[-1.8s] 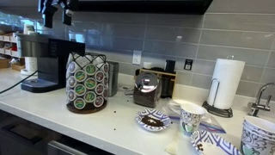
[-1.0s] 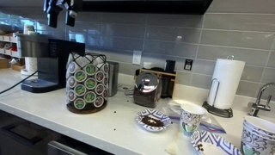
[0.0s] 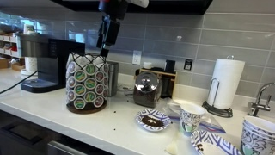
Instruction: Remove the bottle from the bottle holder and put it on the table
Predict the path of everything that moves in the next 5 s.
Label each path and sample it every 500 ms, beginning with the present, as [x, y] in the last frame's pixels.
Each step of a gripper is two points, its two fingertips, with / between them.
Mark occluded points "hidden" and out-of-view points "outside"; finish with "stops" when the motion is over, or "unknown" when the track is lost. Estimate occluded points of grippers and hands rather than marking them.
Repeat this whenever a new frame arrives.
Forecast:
gripper: [102, 58]/[100, 50] [106, 67]/[110, 57] [108, 69]/[111, 59] [111, 72]/[116, 64] [108, 73]/[114, 67] [107, 71]/[113, 65] [104, 72]/[110, 66] [103, 72]/[110, 66] [103, 71]/[109, 66] stops

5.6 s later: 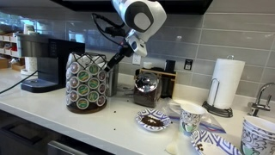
white coffee pod with dark red lid: [104, 67] [106, 67] [108, 68] [111, 70] [118, 77] [119, 87] [118, 93] [119, 96] [121, 96] [122, 98] [119, 104]
gripper: [106, 71]/[111, 68] [108, 70]/[113, 67] [110, 70]/[114, 67] [115, 72]/[119, 69] [121, 79]/[125, 76] [122, 86]/[125, 83] [120, 95]/[123, 90] [120, 94]/[123, 90] [124, 94]/[126, 89] [124, 95]/[126, 91] [121, 101]/[123, 96]

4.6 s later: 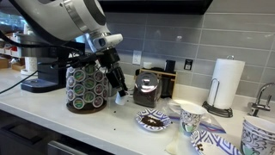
white coffee pod with dark red lid: [122, 99] [119, 105] [117, 111] [118, 117] [121, 123] [124, 128] [128, 130] [129, 131] [128, 133] stops
gripper: [123, 96]/[125, 92] [120, 102]/[122, 97] [118, 110]/[121, 104] [119, 116]/[122, 109] [122, 122]/[125, 114] [125, 129]/[128, 120] [130, 131]/[132, 120] [130, 132]/[132, 121] [128, 132]/[131, 115] [129, 132]/[131, 114] [129, 129]/[130, 113]

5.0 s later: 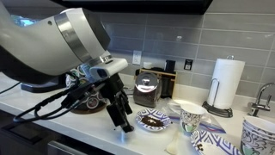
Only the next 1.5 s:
gripper: [129, 129]/[130, 113] [125, 123]/[123, 108] [113, 124]/[109, 108] [108, 120]/[99, 105]

